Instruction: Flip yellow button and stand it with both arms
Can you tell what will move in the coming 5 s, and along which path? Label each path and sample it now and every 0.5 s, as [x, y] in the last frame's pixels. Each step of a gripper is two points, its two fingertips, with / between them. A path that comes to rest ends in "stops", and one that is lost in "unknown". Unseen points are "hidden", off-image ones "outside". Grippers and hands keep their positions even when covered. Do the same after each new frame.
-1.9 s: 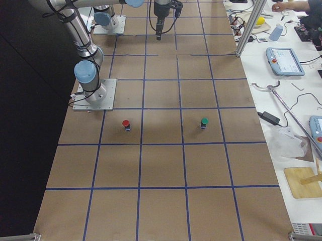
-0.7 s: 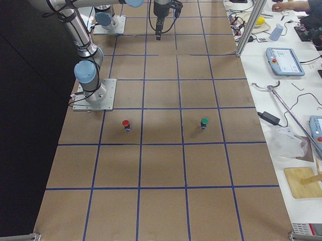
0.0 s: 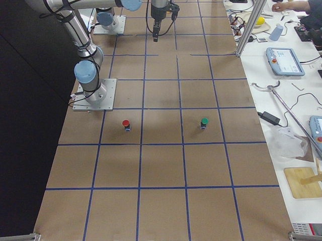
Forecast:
robot's left gripper: outside outside/[174, 1] outside/[170, 4] [169, 3]/[165, 6] [169, 6]/[163, 9] [170, 7]/[164, 10] [172, 8]/[169, 10] [174, 8]/[171, 9] [172, 11]/[170, 12] [172, 10]/[171, 9] [172, 3]/[171, 0]
robot's right gripper: [158, 31]/[156, 41] [157, 33]/[155, 43] [157, 34]/[155, 44] [158, 34]/[155, 44] [158, 32]/[156, 42] [161, 33]/[158, 43] [162, 33]/[160, 44] [163, 34]/[161, 44] [163, 34]/[161, 45] [165, 31]/[162, 42] [172, 20]/[165, 33]

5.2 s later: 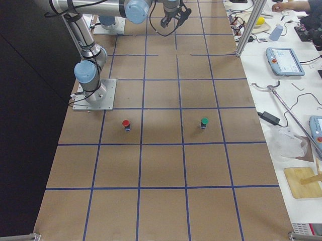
robot's left gripper: [172, 0]/outside outside [171, 0]/outside [171, 0]/outside [171, 0]/outside [171, 0]/outside [171, 0]/outside [170, 3]/outside [170, 7]/outside [169, 14]/[170, 7] [173, 7]/[174, 6]
robot's right gripper: [176, 13]/[167, 26] outside/[168, 8] outside/[164, 7] outside/[162, 7] outside/[163, 7] outside/[164, 4] outside/[167, 2] [174, 0]/[168, 3] [178, 9]/[172, 12] [176, 30]/[171, 34] [170, 54]/[168, 59]

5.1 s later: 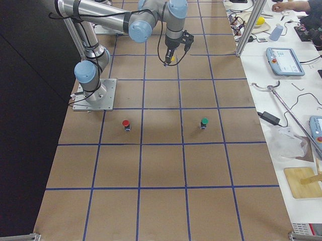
yellow push button: [170, 61] [170, 83] [169, 102] [168, 109] [168, 117] [167, 122] stops
robot's left gripper: [174, 5]/[175, 5] outside outside outside stops
robot's right gripper: [171, 58]/[169, 63] [172, 79]/[172, 84] [169, 97]/[170, 102] [166, 103]/[167, 109] [167, 113]/[169, 118] [165, 117]/[167, 123] [166, 117]/[167, 123] [165, 114]/[167, 124] [163, 105]/[165, 118] [166, 78]/[166, 91] [165, 42]/[165, 53]

